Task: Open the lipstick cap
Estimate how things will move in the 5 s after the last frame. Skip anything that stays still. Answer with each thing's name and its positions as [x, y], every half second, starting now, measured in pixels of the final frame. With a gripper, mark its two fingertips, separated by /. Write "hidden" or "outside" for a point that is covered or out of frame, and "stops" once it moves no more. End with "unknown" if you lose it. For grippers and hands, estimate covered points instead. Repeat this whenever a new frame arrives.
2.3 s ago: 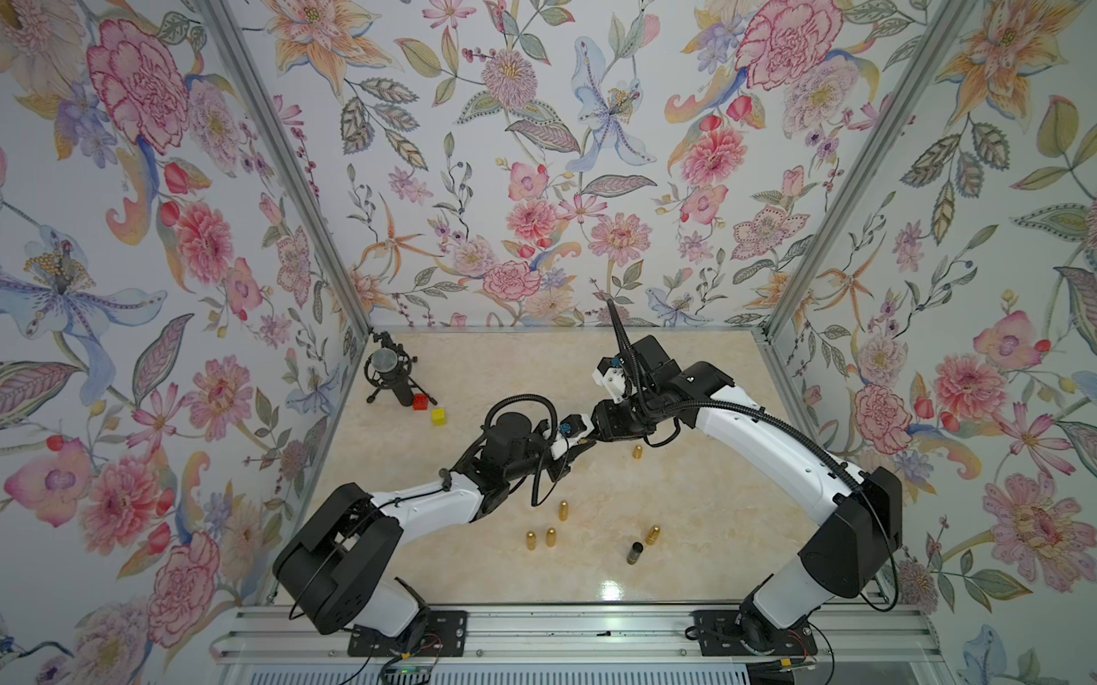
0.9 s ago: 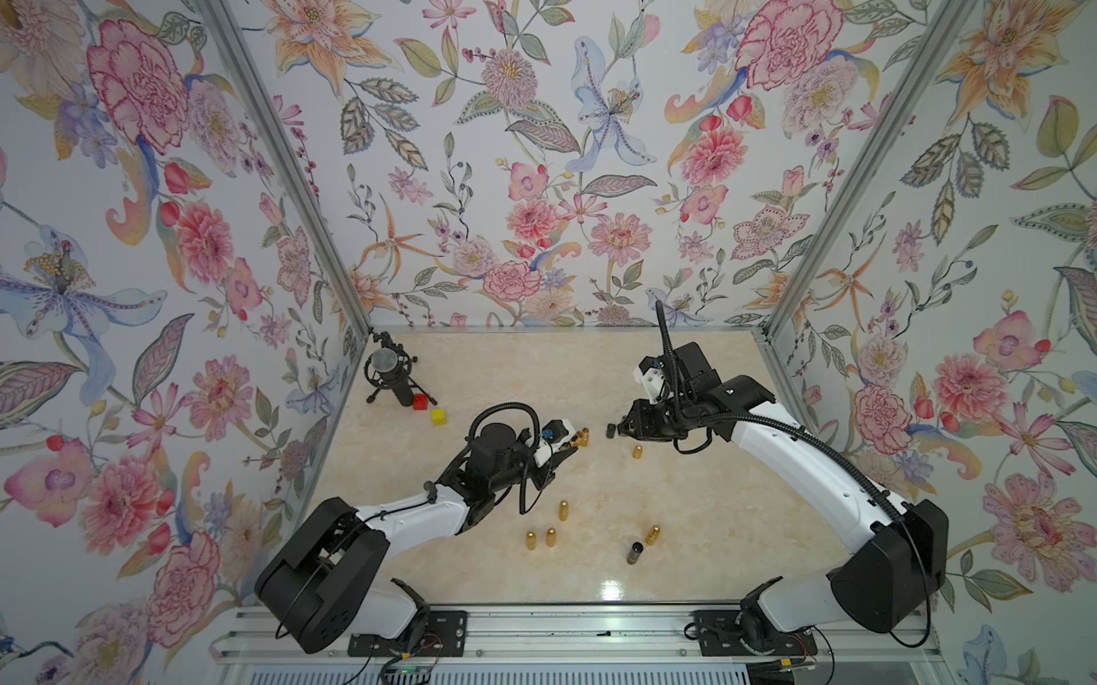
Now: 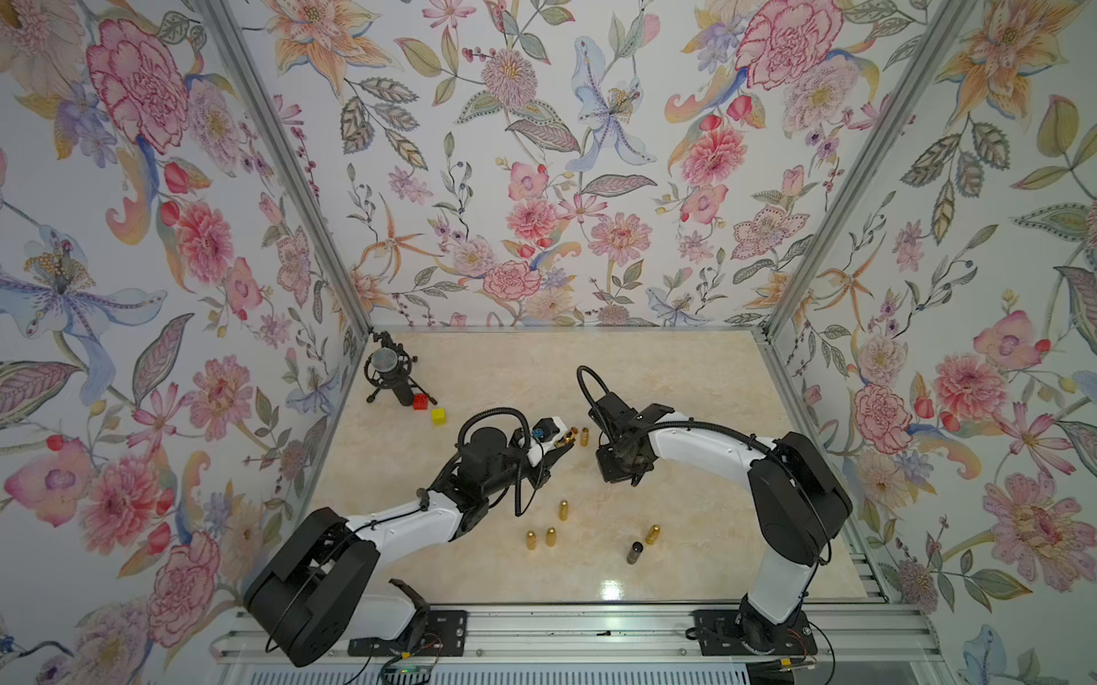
robot's left gripper: [565, 435]/[572, 445] [564, 437]/[571, 446] [564, 433]/[571, 443] [565, 430]/[572, 438] [566, 428]/[573, 436] [566, 429]/[573, 438] [558, 421]/[579, 448] [532, 420]/[566, 452] [514, 426]/[551, 454] stops
robot's right gripper: [609, 476]/[619, 473] [607, 478]/[620, 475] [606, 453]/[625, 450] [576, 424]/[595, 420] [563, 428]/[575, 426] [565, 427]/[572, 426] [566, 425]/[572, 424] [560, 434]/[566, 432] stops

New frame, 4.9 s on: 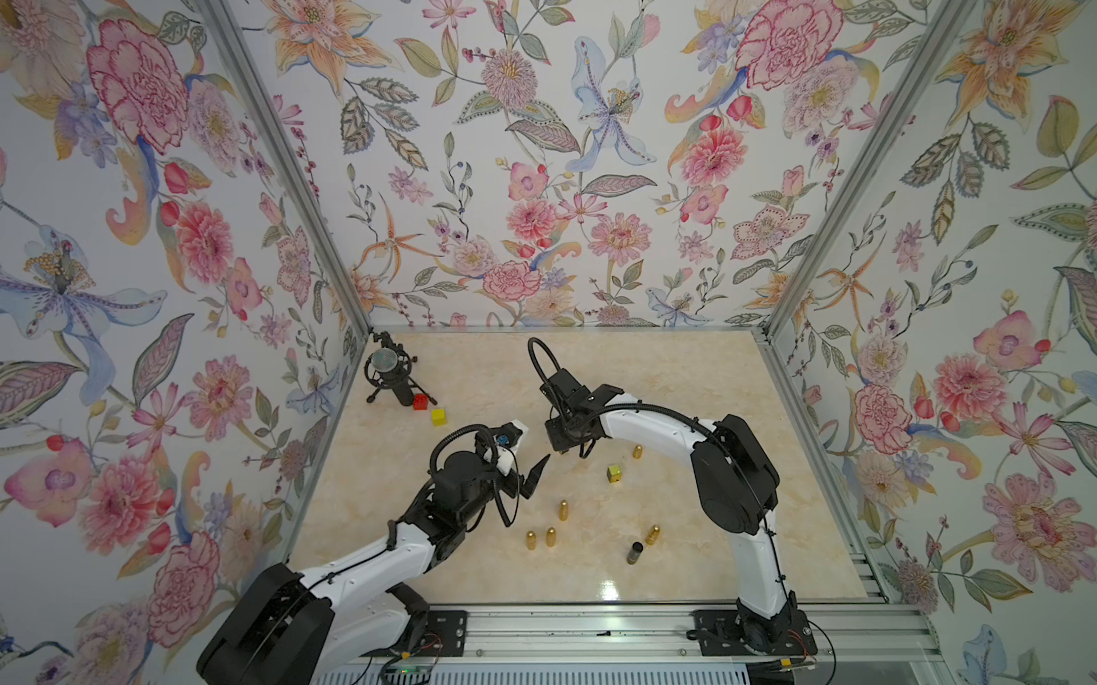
round gold lipstick base: [651, 538] [651, 538] [651, 538] [651, 538] [651, 538] [651, 536] [638, 513] [604, 454] [598, 450] stops
robot's left gripper: [511, 428]/[548, 456] [511, 427]/[548, 456] [517, 428]/[553, 459] [532, 431]/[566, 465] [533, 430]/[567, 464] [533, 429]/[567, 464] [540, 423]/[573, 458] [570, 433]/[594, 470] [588, 439]/[601, 463] [595, 448]/[599, 457] [593, 444]/[598, 453]
robot's right gripper: [558, 438]/[565, 436] [554, 439]/[569, 435] [605, 439]/[625, 435] [646, 511]/[669, 510] [646, 529]/[665, 528] [651, 536]/[660, 535] [641, 498]/[650, 498] [606, 449]/[614, 449] [591, 454]/[598, 454] [589, 451]/[597, 451] [589, 445]/[603, 445]

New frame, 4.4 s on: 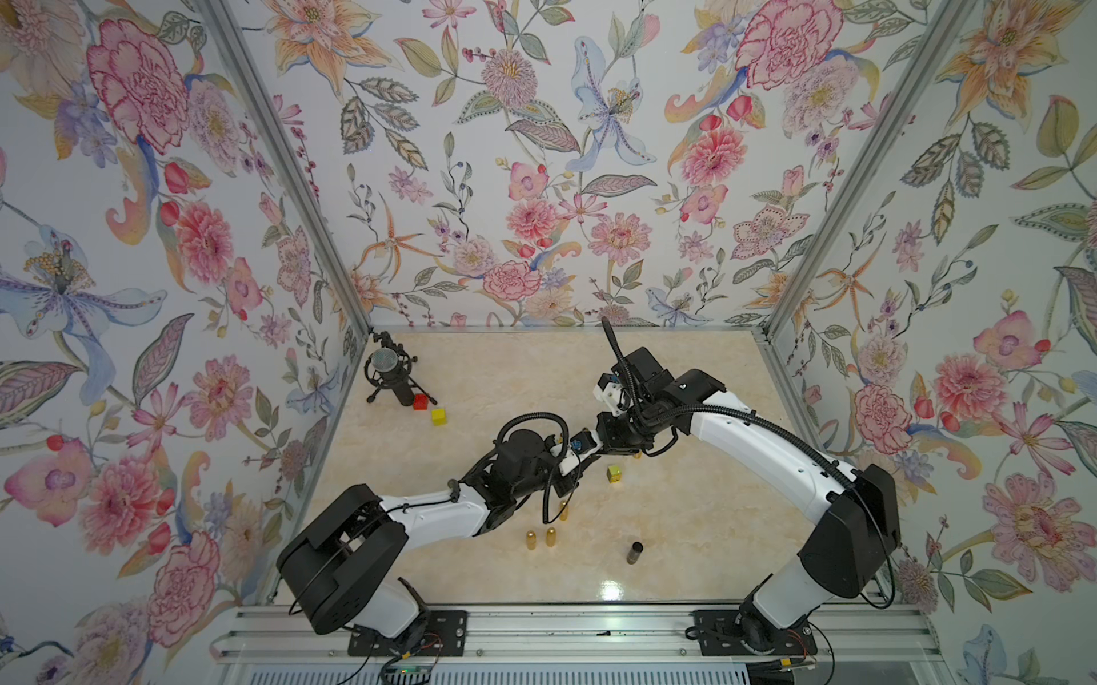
round gold lipstick base: [596, 450] [596, 447] [596, 445] [593, 445] [583, 443] [575, 440] stops
robot's left gripper: [595, 448]/[599, 457] [593, 444]/[598, 453] [593, 444]/[598, 453] [590, 442]/[595, 451] [573, 445]/[578, 453] [570, 440]/[576, 448] stops
robot's right gripper: [590, 451]/[597, 451] [589, 447]/[602, 447] [593, 440]/[600, 440] [591, 437]/[598, 438] [618, 419]/[625, 420] [637, 471]/[645, 471] [630, 477]/[638, 476] [625, 485]/[633, 484] [623, 485]/[634, 483] [610, 431]/[628, 430] [572, 432]/[588, 431]

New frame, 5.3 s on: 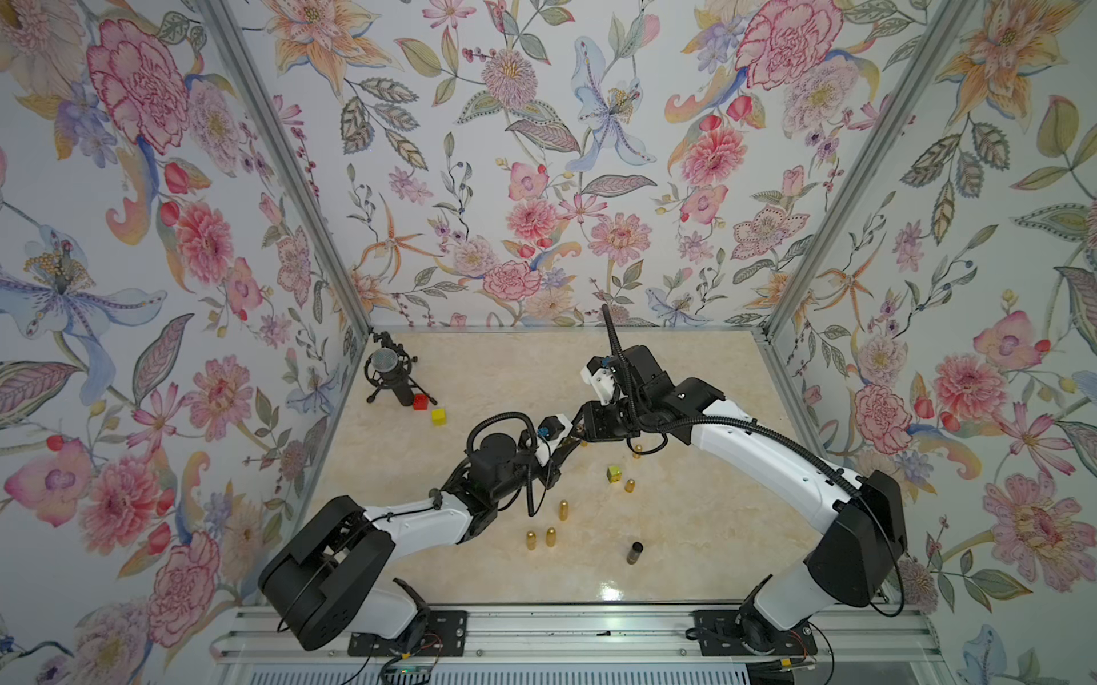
round gold lipstick base: [574, 433] [575, 433] [576, 433] hidden hidden hidden hidden hidden hidden [596, 469] [596, 469]
robot's left gripper: [573, 433]/[579, 441] [573, 434]/[579, 442] [559, 420]/[589, 456] [527, 417]/[564, 448] [510, 423]/[548, 449] [508, 424]/[547, 449] [509, 423]/[547, 449] [509, 423]/[547, 449] [509, 423]/[547, 449] [507, 423]/[546, 448] [522, 431]/[558, 463]
robot's right gripper: [568, 431]/[580, 430] [569, 431]/[575, 431] [573, 426]/[579, 426] [583, 431]/[590, 430] [585, 462]/[591, 459] [586, 464]/[592, 461] [586, 461]/[593, 458] [588, 466]/[597, 463] [587, 467]/[598, 464] [593, 454]/[611, 449] [620, 497]/[647, 490]

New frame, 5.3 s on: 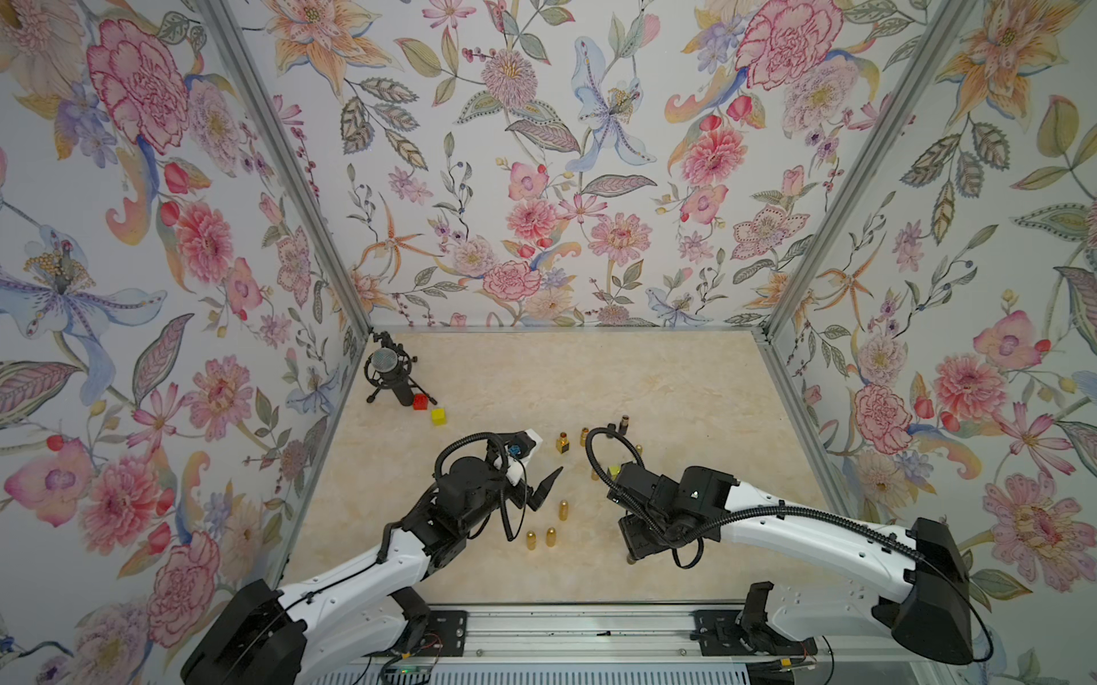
black lipstick cap: hidden hidden hidden hidden [605, 449] [588, 445] [590, 444] [590, 444] [590, 442] [615, 432] [631, 426]
black lipstick base: [633, 555] hidden hidden [622, 521] [604, 464] [581, 450] [583, 449] [581, 450] [581, 449] [570, 450] [563, 447]
robot's left gripper: [527, 435]/[562, 469] [525, 433]/[560, 466] [523, 435]/[559, 468] [524, 435]/[559, 468] [550, 431]/[576, 468] [576, 436]/[591, 465] [583, 442]/[591, 458] [582, 448]/[587, 459] [581, 447]/[586, 457] [569, 456]/[574, 465] [559, 447]/[565, 455]
robot's right gripper: [628, 543]/[655, 533] [629, 552]/[645, 546] [630, 553]/[640, 550] [624, 517]/[633, 515] [611, 451]/[620, 451] [586, 445]/[593, 444] [585, 444]/[593, 444] [585, 444]/[593, 444] [587, 441]/[594, 442] [604, 421]/[611, 422] [645, 453]/[654, 454]

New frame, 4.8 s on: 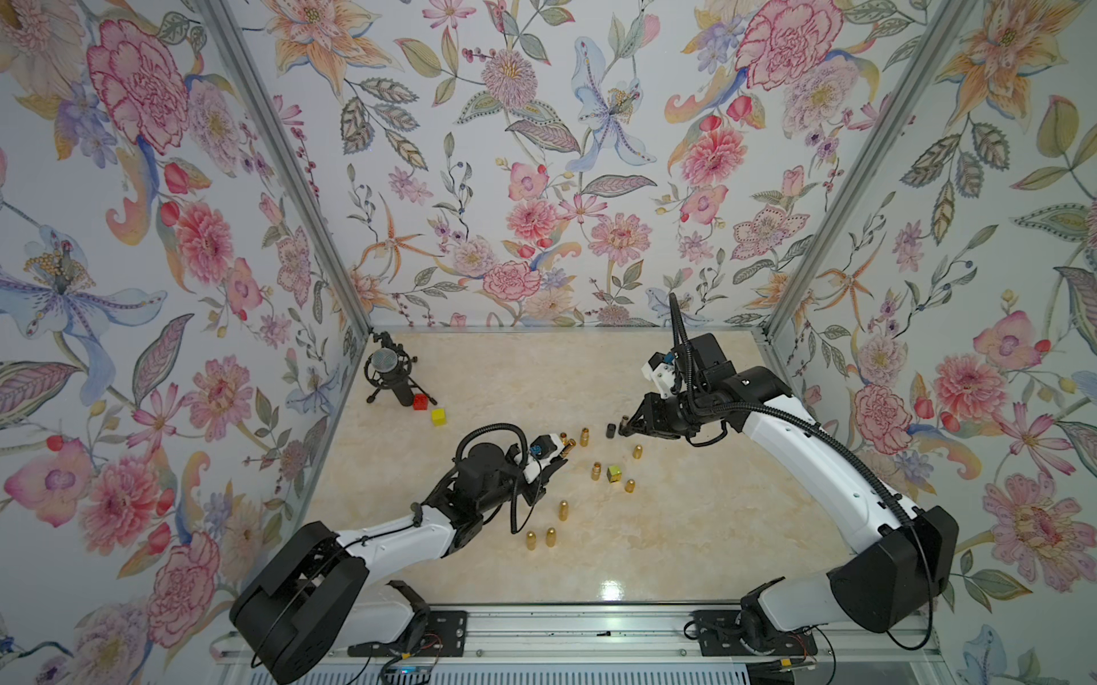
black lipstick cap: [631, 426] hidden hidden hidden hidden [650, 485] stops
black lipstick base: [564, 450] [562, 442] [562, 441] [562, 441] [563, 439] [566, 436] [567, 436] [567, 437] [567, 438] [585, 450] [600, 459]
robot's left gripper: [560, 452]/[566, 460] [560, 443]/[566, 451] [560, 441]/[566, 450] [560, 441]/[566, 450] [559, 442]/[566, 450] [563, 440]/[569, 448] [568, 437]/[574, 446] [568, 437]/[574, 446] [567, 439]/[573, 447] [553, 423]/[582, 462] [524, 424]/[560, 457]
robot's right gripper: [628, 427]/[635, 428] [655, 477]/[664, 478] [645, 485]/[654, 484] [643, 486]/[653, 485] [640, 484]/[656, 482] [605, 427]/[624, 424] [569, 432]/[583, 427] [564, 435]/[573, 432] [567, 434]/[572, 432] [581, 434]/[587, 433] [604, 472]/[610, 469]

